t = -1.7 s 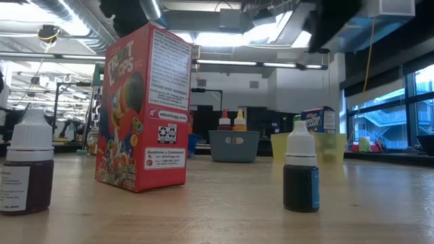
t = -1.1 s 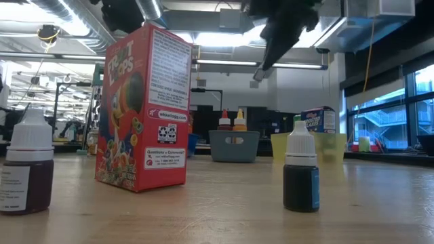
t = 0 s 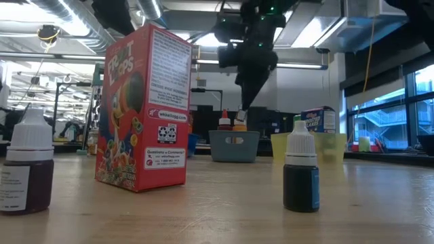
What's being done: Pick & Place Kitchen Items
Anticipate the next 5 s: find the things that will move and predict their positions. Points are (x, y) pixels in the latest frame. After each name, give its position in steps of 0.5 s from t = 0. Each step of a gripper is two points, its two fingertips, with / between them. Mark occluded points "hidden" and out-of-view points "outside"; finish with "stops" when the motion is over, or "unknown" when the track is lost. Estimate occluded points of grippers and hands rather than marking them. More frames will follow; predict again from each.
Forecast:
small dropper bottle with white cap: (242, 114) (242, 124) hidden hidden hidden hidden hidden hidden hidden hidden hidden
robot's left gripper: (138, 46)/(132, 32) (139, 46)/(134, 33) (136, 49)/(130, 39) (135, 51)/(128, 41) (135, 51)/(128, 41) (134, 51)/(128, 41) (134, 51)/(128, 41) (135, 51)/(128, 41) (134, 51)/(128, 41) (134, 51)/(128, 41) (132, 51)/(125, 39)
robot's right gripper: (245, 108)/(244, 109) (242, 120)/(243, 121) (245, 127)/(248, 127) (244, 135)/(247, 135) (243, 141)/(246, 142) (242, 142)/(246, 142) (244, 142)/(248, 142) (244, 142)/(249, 143) (246, 142)/(251, 143) (242, 133)/(247, 134) (255, 101)/(260, 103)

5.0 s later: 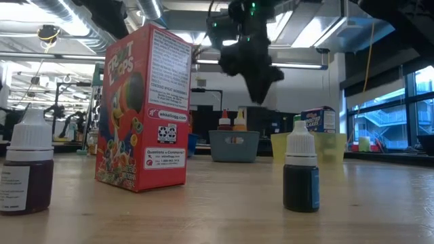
robot's left gripper: (132, 51)/(125, 39) (123, 48)/(112, 32) (151, 30)/(145, 15) (155, 36)/(150, 19) (145, 56)/(124, 43) (126, 67)/(92, 62) (129, 70)/(87, 70) (131, 68)/(89, 69) (133, 73)/(95, 74) (137, 89)/(103, 98) (139, 89)/(108, 97)
robot's right gripper: (255, 101)/(260, 103) (272, 32)/(273, 43) (288, 20)/(286, 26) outside outside outside outside outside outside outside outside

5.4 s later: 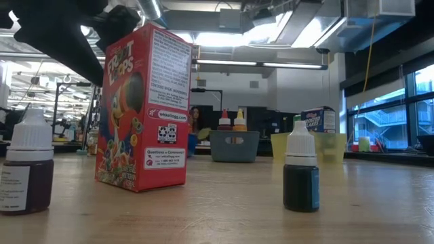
robot's left gripper: (140, 88)/(111, 96) (140, 86)/(109, 93) (141, 85)/(109, 93) (142, 85)/(110, 91) (143, 86)/(109, 92) (146, 87)/(106, 94) (146, 87)/(105, 94) (141, 90)/(98, 93) (136, 91)/(78, 93) (137, 91)/(77, 94) (136, 90)/(73, 95)

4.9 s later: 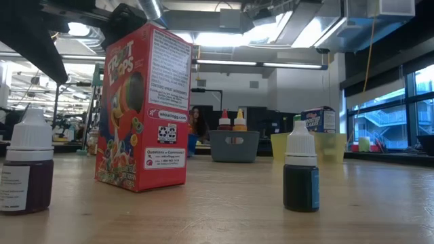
red Froot Loops cereal box: (143, 108) (143, 108) (143, 108) (143, 108) (143, 108) (143, 108) (143, 108) (143, 108) (143, 108) (149, 107) (155, 106)
robot's left gripper: (136, 90)/(73, 95) (147, 92)/(88, 91) (158, 84)/(93, 73) (173, 72)/(115, 58) (173, 82)/(112, 74) (175, 86)/(122, 76) (167, 89)/(102, 70) (169, 119)/(103, 112) (175, 116)/(110, 109) (173, 122)/(113, 109) (166, 121)/(125, 112)

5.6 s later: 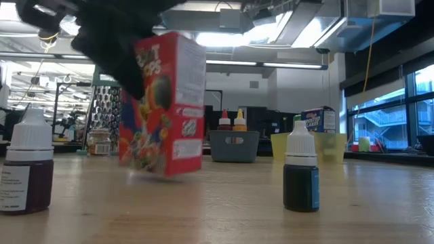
red Froot Loops cereal box: (163, 104) (182, 66) (201, 28) (210, 26) (218, 20) (219, 18) (219, 18) (216, 16) (214, 15) (216, 17) (224, 22)
robot's left gripper: (170, 112)/(146, 109) (177, 60)/(153, 52) (202, 35)/(188, 25) (208, 37)/(198, 30) (216, 25)/(209, 17) (216, 26)/(209, 17) (216, 26)/(209, 17) (216, 9)/(207, 7) (216, 7)/(206, 7) (217, 6)/(207, 6) outside

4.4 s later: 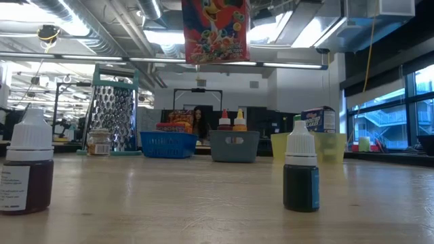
red Froot Loops cereal box: (215, 16) (218, 20) (245, 30) (276, 37) (278, 17) (285, 12) (282, 49) (280, 87) (284, 106) (288, 115) (288, 121)
robot's left gripper: (217, 6)/(206, 6) outside outside outside (155, 2)/(152, 3) (149, 15)/(148, 18) (141, 34)/(138, 41) (142, 34)/(140, 41) stops
robot's right gripper: outside outside outside outside/(281, 2) outside outside (288, 35)/(298, 35) (272, 77)/(282, 77) (278, 92)/(289, 92) (279, 101)/(290, 100) (278, 107)/(289, 107)

